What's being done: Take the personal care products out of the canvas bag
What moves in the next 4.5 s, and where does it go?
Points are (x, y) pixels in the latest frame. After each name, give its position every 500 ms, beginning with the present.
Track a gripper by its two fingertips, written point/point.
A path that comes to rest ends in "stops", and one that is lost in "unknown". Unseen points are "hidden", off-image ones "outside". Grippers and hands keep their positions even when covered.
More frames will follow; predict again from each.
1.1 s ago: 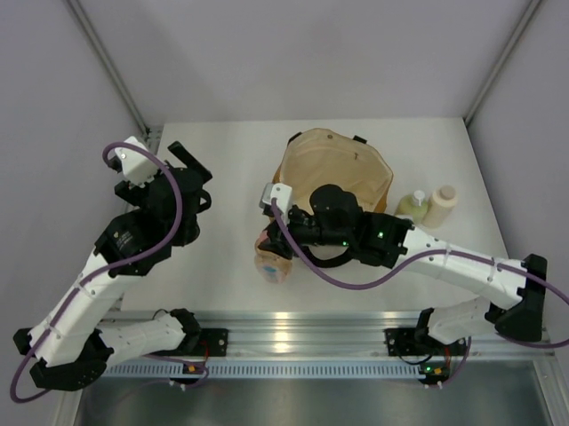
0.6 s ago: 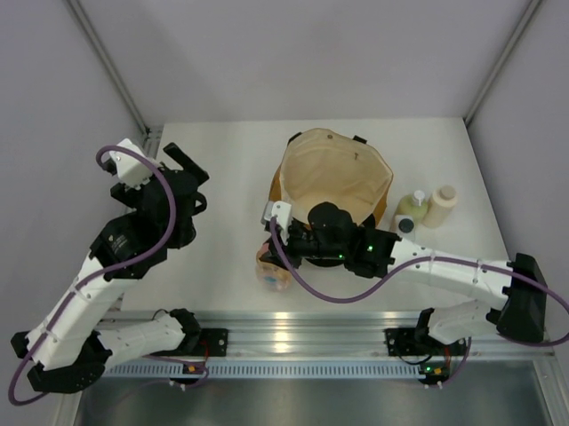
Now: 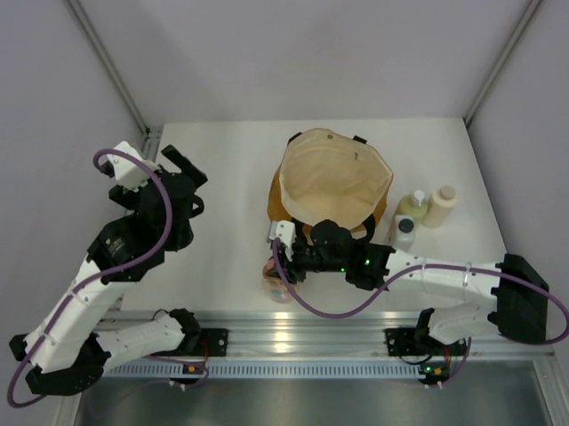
robot's left gripper: (151, 184)/(184, 159) (151, 184)/(184, 159) (153, 184)/(186, 159) (156, 184)/(189, 160) (170, 181)/(205, 161) (144, 161)/(178, 140) (115, 190)/(153, 169) (131, 234)/(166, 214) (124, 231)/(161, 213) (125, 228)/(162, 211)
robot's right gripper: (266, 271)/(268, 261) (266, 274)/(268, 263) (266, 273)/(269, 261) (262, 277)/(268, 247) (256, 236)/(276, 198) (361, 154)/(401, 147) (445, 180)/(493, 186) (458, 226)/(506, 234) (455, 230)/(502, 236) (453, 226)/(499, 232)

